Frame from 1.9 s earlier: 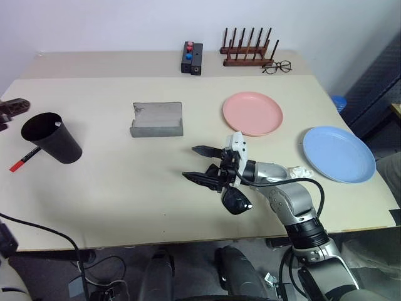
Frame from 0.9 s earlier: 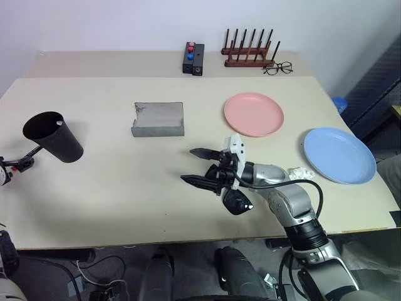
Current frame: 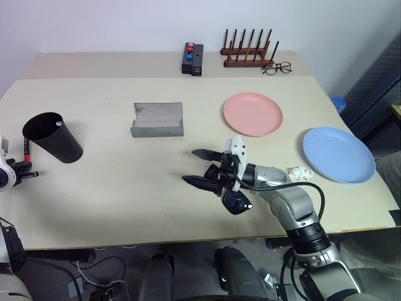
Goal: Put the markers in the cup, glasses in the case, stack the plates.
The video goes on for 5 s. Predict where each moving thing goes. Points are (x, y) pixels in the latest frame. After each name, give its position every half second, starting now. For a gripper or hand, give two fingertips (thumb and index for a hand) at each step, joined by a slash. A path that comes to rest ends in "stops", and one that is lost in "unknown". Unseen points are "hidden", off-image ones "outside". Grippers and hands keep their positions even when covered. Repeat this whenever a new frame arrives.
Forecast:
black marker with red cap: (27, 149) hidden (3, 56) (1, 89) (8, 91) (17, 91) (30, 92) (73, 123) (111, 162) (112, 170) (110, 172)
left gripper: (29, 163)/(32, 165) outside (10, 82)/(16, 83) (9, 106)/(15, 105) (20, 113)/(26, 112) (31, 120)/(38, 119) (30, 120)/(39, 119) (27, 120)/(42, 118) (25, 102)/(46, 100) (68, 121)/(91, 132) (103, 160)/(121, 179)
right gripper: (192, 152)/(181, 177) (191, 152)/(181, 177) (191, 153)/(181, 178) (190, 152)/(180, 179) (183, 138)/(174, 166) (177, 132)/(167, 161) stops

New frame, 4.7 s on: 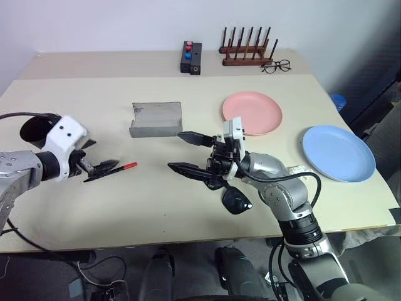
black marker with red cap: (110, 172) (112, 171) (95, 146) (5, 69) (12, 93) (23, 104) (63, 128) (60, 130) stops
grey glasses case: (159, 119) (159, 119) (159, 119) (159, 119) (159, 119) (159, 119) (159, 119) (159, 119) (159, 119) (161, 133) (163, 151)
left gripper: (96, 142)/(120, 161) (108, 165)/(122, 181) (96, 143)/(99, 146) (5, 67)/(10, 68) (12, 94)/(18, 93) (18, 104)/(29, 102) (18, 94)/(49, 88) (140, 115)/(159, 132) (146, 128)/(161, 143) (149, 146)/(158, 154) (150, 164)/(155, 172)
right gripper: (177, 134)/(167, 164) (178, 134)/(168, 164) (179, 136)/(170, 166) (177, 139)/(168, 171) (175, 140)/(167, 171) (175, 140)/(167, 171) (175, 140)/(167, 171) (177, 140)/(168, 171) (185, 140)/(175, 170) stops

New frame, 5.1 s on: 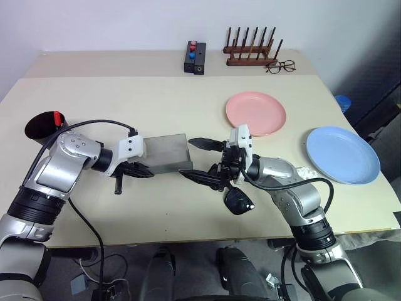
black sunglasses: (228, 189) (228, 189) (228, 189) (228, 189) (229, 187) (230, 184) (230, 179) (231, 176) (230, 176) (232, 175) (235, 172)
left gripper: (150, 167)/(154, 175) (147, 159)/(151, 173) (147, 163)/(155, 178) (158, 186)/(167, 202) (155, 187)/(163, 202) (150, 187)/(159, 202) (141, 183)/(150, 197) (125, 171)/(137, 183) (142, 166)/(154, 179) (147, 166)/(158, 178) (147, 169)/(158, 182)
right gripper: (187, 141)/(178, 171) (198, 143)/(189, 172) (224, 153)/(214, 178) (238, 164)/(228, 185) (235, 171)/(229, 183) (233, 176)/(229, 181) (223, 169)/(221, 173) (199, 148)/(198, 157) (223, 151)/(219, 175) (232, 158)/(228, 174) (233, 166)/(230, 172)

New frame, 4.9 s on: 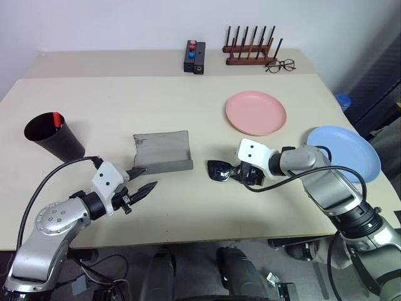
black sunglasses: (235, 173) (233, 169) (222, 154) (164, 148) (160, 148) (165, 152) (164, 156) (162, 157) (162, 157) (164, 154) (166, 151)
left gripper: (147, 169)/(158, 181) (147, 171)/(157, 184) (132, 170)/(144, 181) (104, 174)/(119, 184) (105, 176)/(120, 184) (110, 172)/(125, 181) (106, 169)/(122, 177) (107, 165)/(123, 174) (108, 169)/(123, 178) (110, 154)/(120, 159) (112, 138)/(117, 140)
right gripper: (234, 167)/(231, 174) (231, 163)/(230, 167) (221, 147)/(219, 150) (167, 140)/(165, 144) (161, 142)/(160, 145) (166, 147)/(165, 150) (165, 129)/(162, 152) (159, 145)/(156, 159) (160, 144)/(157, 159) (166, 140)/(163, 160) (171, 136)/(168, 162)

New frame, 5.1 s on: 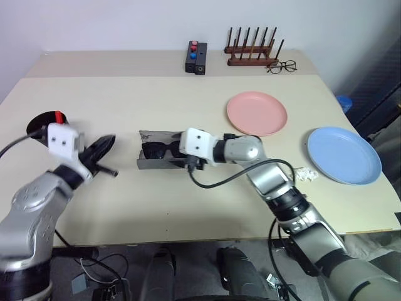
grey glasses case: (166, 150) (165, 151) (165, 159) (164, 170) (163, 167) (163, 167) (164, 169) (168, 174) stops
black sunglasses: (167, 150) (166, 150) (165, 158) (164, 169) (164, 169) (164, 169) (164, 169) hidden hidden hidden hidden
pink plate: (255, 114) (255, 114) (255, 114) (255, 114) (255, 114) (255, 114) (255, 114) (255, 114) (255, 114) (261, 110) (295, 121)
left gripper: (113, 135)/(116, 137) (141, 122)/(143, 125) (155, 136)/(158, 139) (158, 151)/(160, 153) (157, 144)/(160, 146) (147, 143)/(149, 145) (146, 149)/(149, 151) (158, 163)/(161, 166) (152, 148)/(154, 150) (149, 159)/(151, 161) (167, 163)/(170, 166)
right gripper: (172, 135)/(169, 162) (198, 146)/(195, 171) (213, 144)/(211, 169) (218, 131)/(213, 154) (220, 132)/(214, 154) (210, 145)/(206, 169) (206, 152)/(202, 177) (207, 148)/(203, 172) (225, 132)/(218, 152) (254, 122)/(246, 133) (288, 136)/(283, 143)

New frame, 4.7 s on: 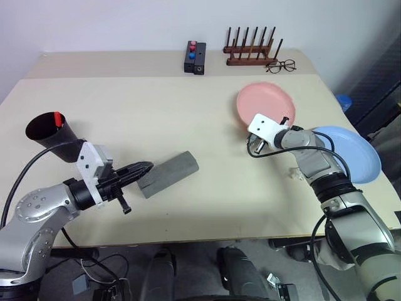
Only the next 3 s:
pink plate: (266, 108) (315, 129) (345, 146) (345, 152) stops
left gripper: (151, 163)/(154, 166) (178, 163)/(181, 166) (190, 164)/(192, 167) (180, 167)/(182, 169) (170, 167)/(172, 170) (156, 166)/(159, 168) (142, 165)/(145, 166)
right gripper: (258, 122)/(253, 129) (308, 145)/(303, 152) (331, 154)/(324, 167) (313, 153)/(304, 172) (300, 162)/(295, 171) (296, 143)/(287, 158) (293, 124)/(280, 146)
human hand: outside outside outside (396, 72)/(393, 80) (392, 66)/(385, 76) (389, 66)/(383, 75) (387, 65)/(381, 75)

